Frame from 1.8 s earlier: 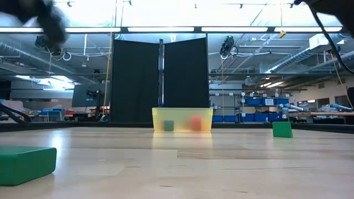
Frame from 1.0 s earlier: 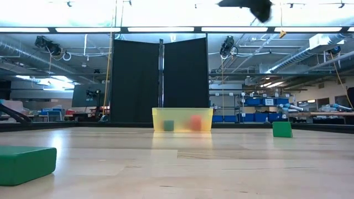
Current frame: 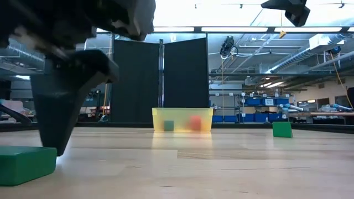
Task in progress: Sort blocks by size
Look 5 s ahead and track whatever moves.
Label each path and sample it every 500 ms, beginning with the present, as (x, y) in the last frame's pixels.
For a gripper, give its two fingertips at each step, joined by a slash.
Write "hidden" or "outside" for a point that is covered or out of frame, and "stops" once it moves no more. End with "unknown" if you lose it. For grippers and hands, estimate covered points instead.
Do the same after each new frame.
robot's left gripper: (57, 154)/outside (21, 175)/outside (102, 19)/(94, 6) outside outside outside outside outside outside outside outside
robot's right gripper: outside/(261, 7) outside/(261, 7) outside/(264, 1) outside/(256, 7) outside/(257, 1) (325, 53)/(325, 77) (296, 94)/(294, 96) (313, 108)/(292, 108) (306, 128)/(281, 126) (299, 139)/(273, 135) (292, 123)/(260, 120)

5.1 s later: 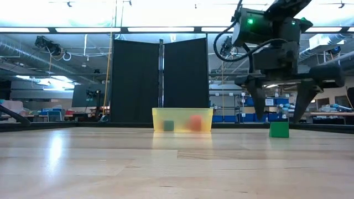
small green block: (279, 129) (280, 130) (283, 130) (234, 96) (186, 63) (192, 72) hidden hidden hidden hidden hidden
robot's left gripper: outside outside outside outside outside outside outside (214, 25)/outside (309, 12)/outside outside outside
robot's right gripper: (295, 124)/(260, 121) (304, 139)/(265, 136) (297, 140)/(269, 138) (286, 138)/(267, 136) (188, 73)/(183, 70) (186, 59)/(187, 58) (193, 26)/(197, 31) outside outside outside outside

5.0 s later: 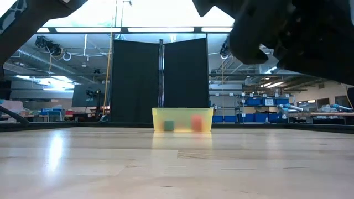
long purple block: hidden hidden hidden hidden hidden hidden (339, 63) (287, 27) hidden hidden hidden
robot's left gripper: outside outside outside outside outside outside (340, 59)/(351, 49) (266, 20)/(271, 10) outside outside outside
robot's right gripper: outside outside outside outside outside outside outside outside outside outside outside/(282, 1)

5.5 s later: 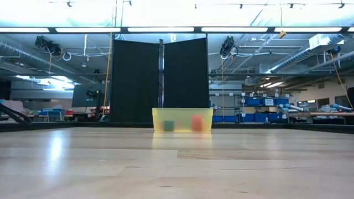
small blue block: hidden hidden hidden hidden (230, 48) (200, 96) (182, 125) stops
robot's left gripper: outside outside outside outside outside outside outside (283, 6)/outside outside outside outside
robot's right gripper: outside outside outside outside (231, 47)/(232, 55) (178, 52)/(183, 57) outside/(200, 9) outside outside outside outside

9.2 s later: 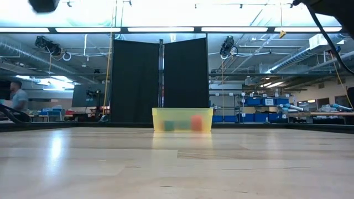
robot's left gripper: outside outside outside outside (91, 51)/(91, 51) (81, 50)/(81, 50) (76, 40)/(76, 40) (78, 38)/(76, 37) (78, 36)/(76, 35) stops
robot's right gripper: outside outside outside (254, 3)/(254, 3) (270, 42)/(270, 42) (280, 48)/(280, 48) (294, 39)/(294, 39) (294, 41)/(291, 44) stops

